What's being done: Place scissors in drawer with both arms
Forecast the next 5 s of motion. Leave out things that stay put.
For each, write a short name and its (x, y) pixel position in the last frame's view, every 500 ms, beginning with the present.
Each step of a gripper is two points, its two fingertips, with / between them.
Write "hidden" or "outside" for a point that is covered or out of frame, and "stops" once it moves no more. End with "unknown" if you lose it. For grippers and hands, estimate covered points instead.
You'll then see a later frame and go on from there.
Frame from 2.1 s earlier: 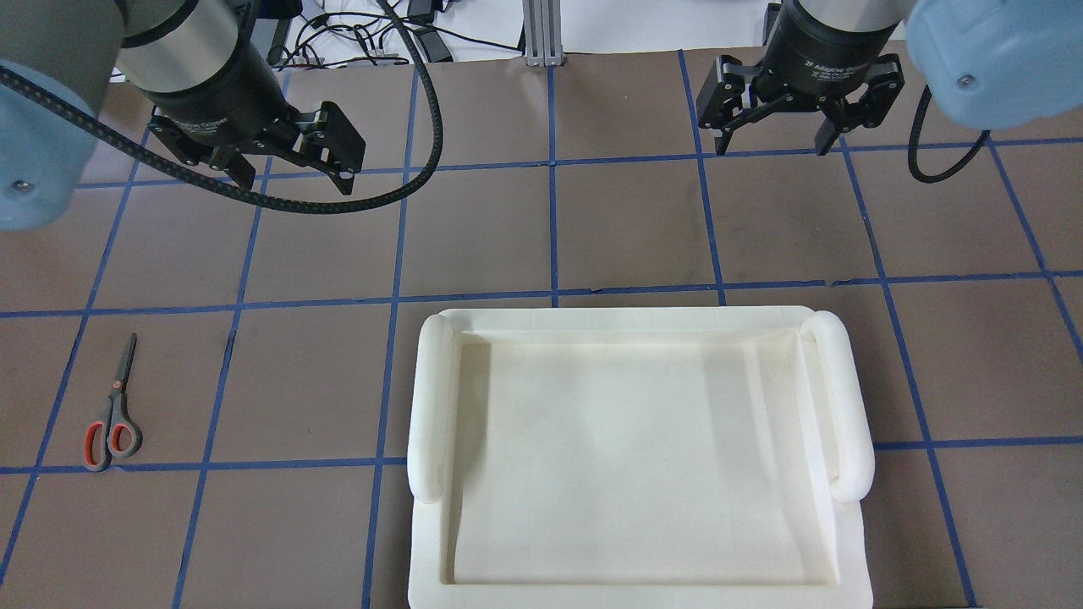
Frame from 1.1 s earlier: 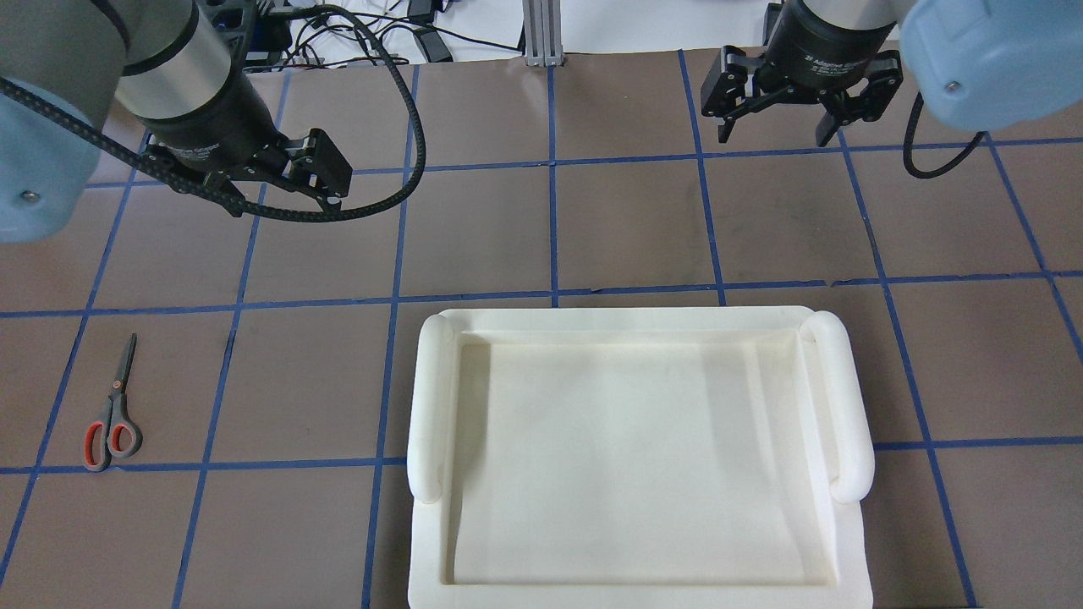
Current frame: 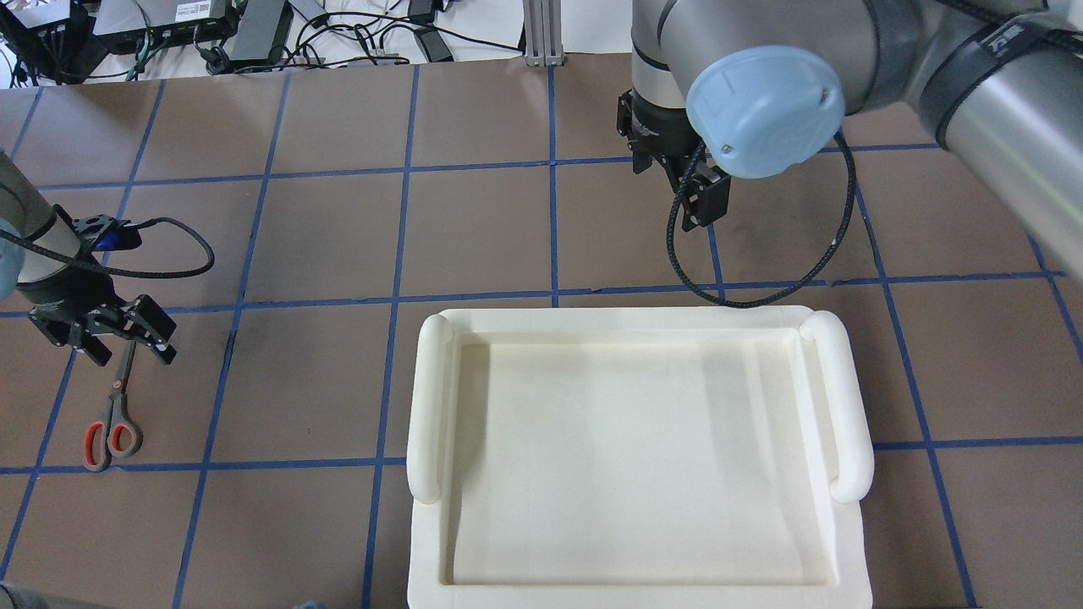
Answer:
robot's left gripper: (112, 361)/(172, 359) (79, 372)/(140, 366) (89, 376)/(150, 365) (95, 407)/(155, 394) (93, 412)/(152, 401) (100, 409)/(146, 400) (113, 405)/(136, 401) (111, 398)/(134, 394) stops
robot's right gripper: (647, 172)/(692, 224) (602, 225)/(627, 280) (589, 250)/(608, 303) (593, 271)/(609, 322) (595, 279)/(610, 328) (595, 283)/(609, 331) (595, 289)/(607, 337) (594, 293)/(606, 340) stops

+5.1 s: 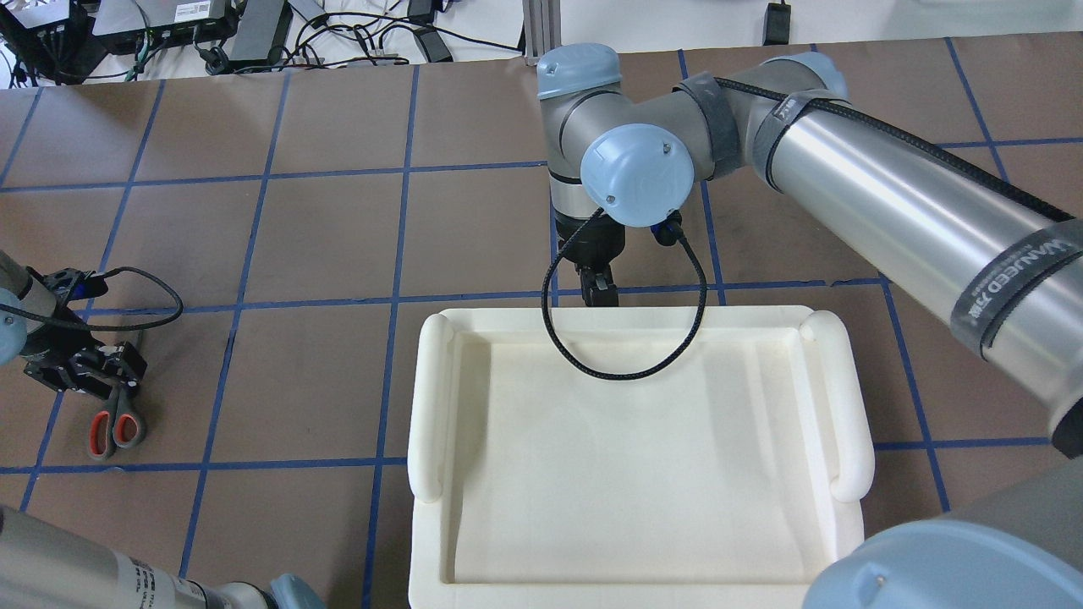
red and grey scissors: (120, 403) (122, 403) (124, 403) (124, 403) (124, 403) (95, 370) (111, 308) (148, 244) (230, 233) (258, 236) (263, 245)
wooden drawer with white handle: hidden hidden (609, 372) (608, 353) (606, 340) (607, 330) (607, 320) (606, 309) (603, 302) (605, 296) (608, 292)
robot's left gripper: (113, 397)/(141, 393) (121, 391)/(146, 387) (116, 388)/(149, 383) (116, 386)/(145, 382) (123, 385)/(139, 382) (97, 356)/(113, 354) (65, 289)/(83, 288) (146, 221)/(169, 219) (238, 204)/(263, 202) (258, 213)/(284, 211) (259, 218)/(285, 217)
robot's right gripper: (594, 299)/(606, 344) (589, 280)/(604, 326) (585, 257)/(607, 304) (586, 237)/(610, 284) (583, 223)/(608, 269) (582, 212)/(607, 258) (584, 205)/(610, 250) (579, 195)/(605, 240) (576, 187)/(601, 232) (580, 183)/(606, 227) (586, 179)/(613, 223)

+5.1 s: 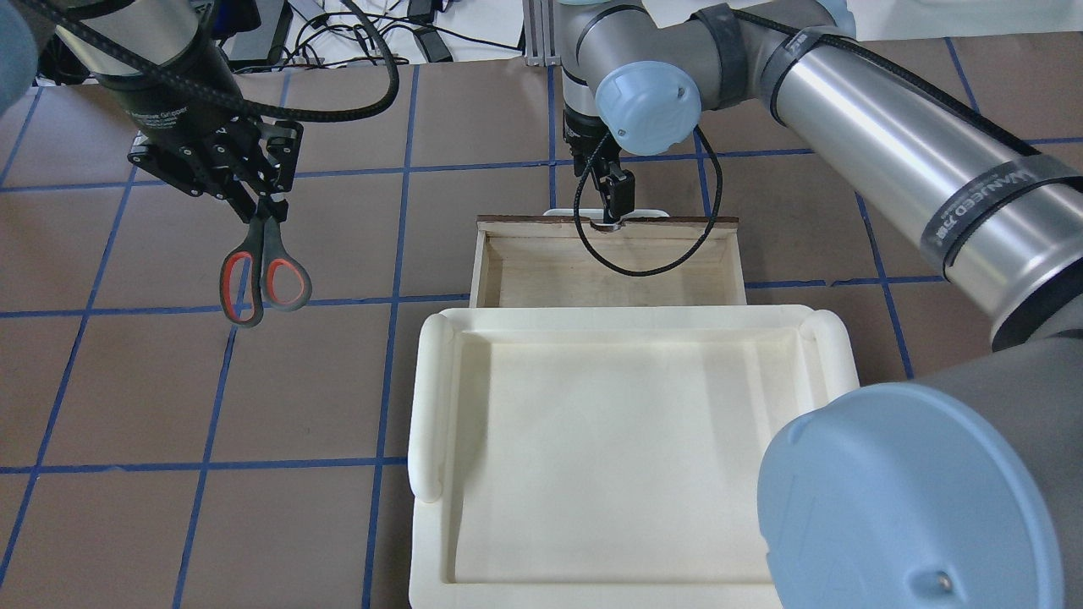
red and grey scissors: (264, 247) (263, 247) (248, 240) (237, 227) (276, 213) (394, 213) (523, 231) (576, 276) (597, 282) (599, 294) (601, 304)
robot's left gripper: (258, 218)/(285, 217) (257, 218)/(283, 217) (261, 215)/(283, 221) (251, 204)/(262, 221) (294, 201)/(294, 221) (420, 197)/(419, 216) (544, 221)/(545, 240) (594, 266)/(595, 284) (612, 269)/(613, 290) (617, 243)/(620, 305) (566, 192)/(583, 257)
robot's right gripper: (586, 176)/(613, 220) (584, 149)/(620, 197) (638, 104)/(704, 138) (679, 101)/(758, 118) (693, 114)/(775, 118) (727, 108)/(810, 109) (734, 106)/(817, 107) (742, 104)/(825, 105) (757, 100)/(841, 101) stops

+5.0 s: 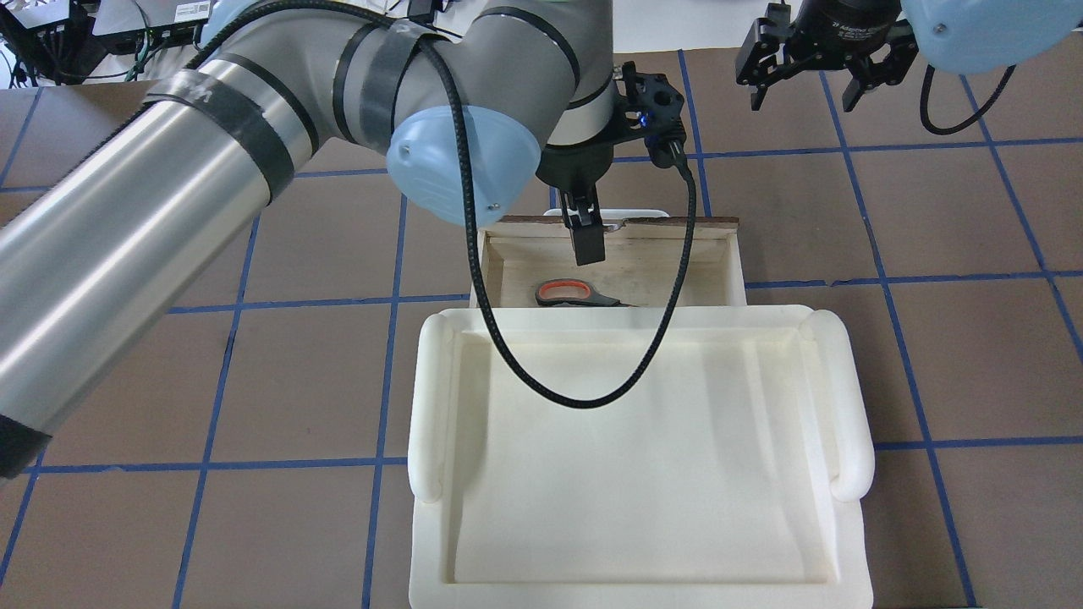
robot's left gripper: (571, 196)/(588, 261) (451, 159)/(503, 206) (312, 164)/(391, 192) (240, 189)/(317, 206) (209, 180)/(305, 182) (204, 213)/(304, 209) (206, 218)/(305, 214) stops
robot's right gripper: (758, 102)/(842, 103) (726, 106)/(811, 104) (701, 122)/(786, 118) (702, 131)/(787, 125) (702, 135)/(787, 130) (704, 135)/(789, 130) (707, 142)/(793, 137) (709, 144)/(797, 139) stops

